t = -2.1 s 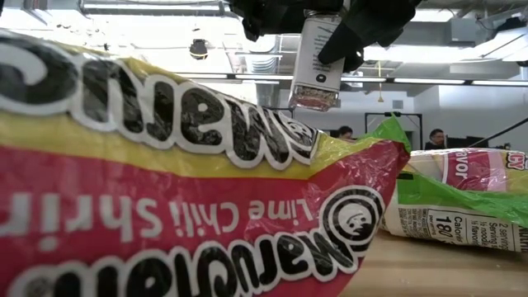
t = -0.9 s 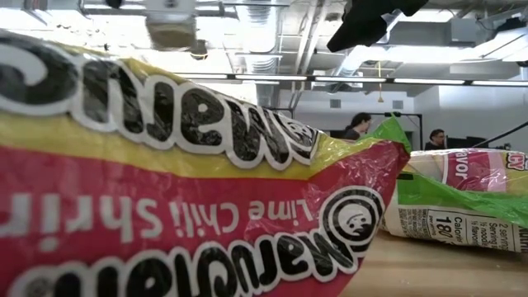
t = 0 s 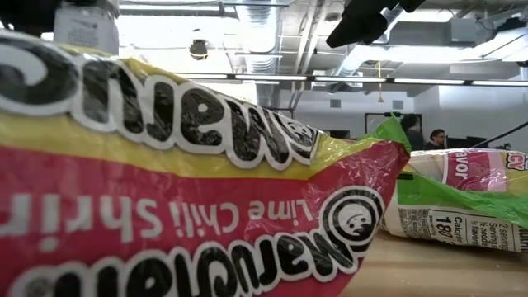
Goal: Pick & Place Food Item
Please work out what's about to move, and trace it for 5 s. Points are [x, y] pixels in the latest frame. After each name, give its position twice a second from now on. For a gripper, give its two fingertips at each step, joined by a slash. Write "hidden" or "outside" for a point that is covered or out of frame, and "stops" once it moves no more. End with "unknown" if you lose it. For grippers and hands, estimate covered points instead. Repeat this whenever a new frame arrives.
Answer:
robot's left gripper: [112, 27]/[103, 5] [122, 75]/[118, 62] [123, 91]/[123, 82] [119, 106]/[119, 98] [125, 113]/[125, 109] [131, 117]/[133, 111] [132, 107]/[133, 98] [168, 75]/[166, 50] [143, 74]/[129, 56] [139, 97]/[126, 88] [125, 115]/[112, 109]
robot's right gripper: [347, 12]/[330, 38] [347, 12]/[330, 38] [347, 12]/[330, 38] [347, 12]/[330, 38] [347, 12]/[330, 38] [347, 12]/[330, 38] [347, 11]/[330, 38] [348, 12]/[331, 39] [356, 16]/[336, 42] stops

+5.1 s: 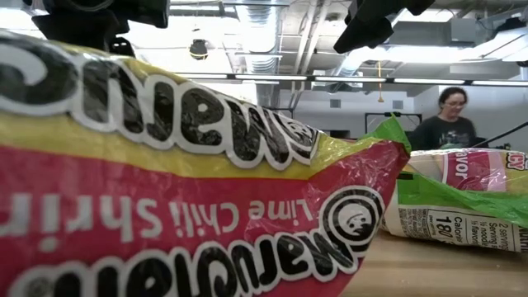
robot's left gripper: [127, 115]/[115, 109] [134, 113]/[122, 109] [138, 111]/[115, 109] [148, 109]/[122, 110] [152, 85]/[128, 80] [47, 76]/[27, 63] outside [22, 156]/[22, 156] [73, 159]/[73, 159] [68, 160]/[68, 160] [44, 165]/[44, 165]

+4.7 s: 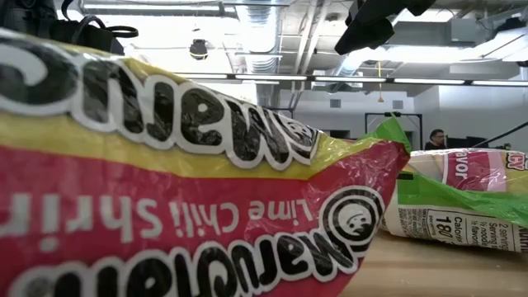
robot's left gripper: [66, 160]/[66, 160] [33, 154]/[33, 154] [64, 16]/[64, 16] outside outside outside outside outside outside [171, 38]/outside [159, 156]/[42, 154]
robot's right gripper: [358, 19]/[339, 46] [358, 19]/[339, 46] [362, 23]/[342, 49] [368, 24]/[347, 50] [377, 33]/[353, 57] [411, 10]/[378, 41] outside/[395, 21] stops

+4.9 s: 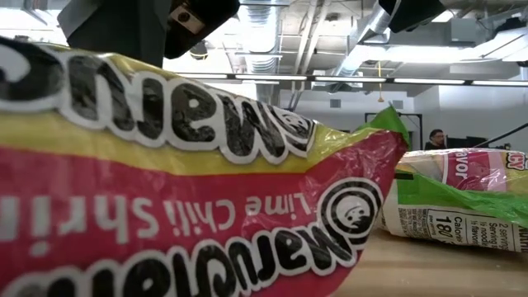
lime chili shrimp ramen packet: [163, 180] [188, 183] [191, 186] [234, 74] [253, 16] [239, 26] [205, 68] [180, 122] [167, 144] hidden hidden
robot's left gripper: [154, 155]/[20, 152] [153, 180]/[64, 182] [150, 180]/[146, 180] outside outside [243, 9]/[243, 9] [202, 54]/[202, 54] [180, 103]/[180, 103] [163, 128]/[163, 128] [152, 141]/[152, 141] [158, 138]/[158, 138]
robot's right gripper: outside/[395, 22] outside/[395, 22] outside/[395, 22] outside/[396, 23] outside/[396, 20] outside/[407, 2] outside/[411, 0] outside/[411, 12] stops

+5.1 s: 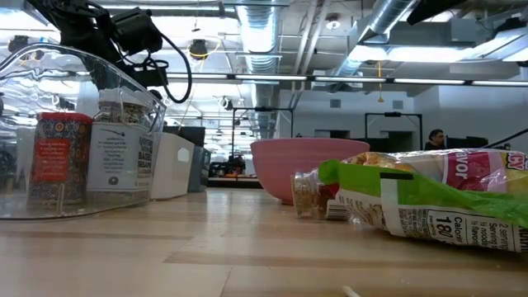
robot's left gripper: [158, 138]/[158, 138] [171, 131]/[171, 131] [183, 146]/[183, 146] [187, 149]/[189, 149] [209, 97]/[211, 95] [211, 16]/[204, 9] outside outside outside outside [356, 99]/[363, 103]
robot's right gripper: outside/[410, 12] outside/[409, 12] outside/[409, 12] outside/[409, 12] outside/[410, 13] [430, 20]/[416, 28] [429, 20]/[416, 28] [430, 21]/[418, 29] [430, 21]/[418, 29] [433, 20]/[421, 31] [444, 3]/[428, 20]

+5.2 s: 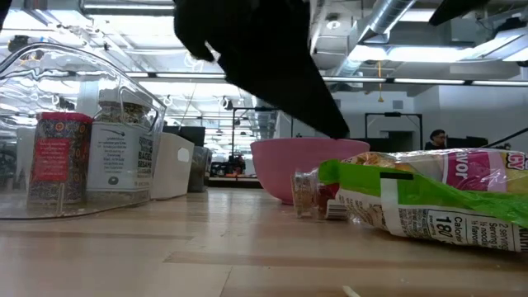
small clear jar of brown spice: [325, 195] [325, 195] [326, 195] [328, 195] [328, 195] [309, 139] [252, 57] [98, 31] [5, 69] [0, 144] [12, 172]
robot's left gripper: [335, 131]/[342, 141] [323, 156]/[326, 169] [316, 176]/[316, 192] [310, 192]/[310, 208] [311, 193]/[311, 205] [304, 170]/[304, 180] [238, 55]/[233, 47] [76, 35]/[60, 23] outside outside outside
robot's right gripper: outside/[434, 11] outside/[440, 2] outside/[440, 2] outside/[440, 2] outside/[440, 2] outside stops

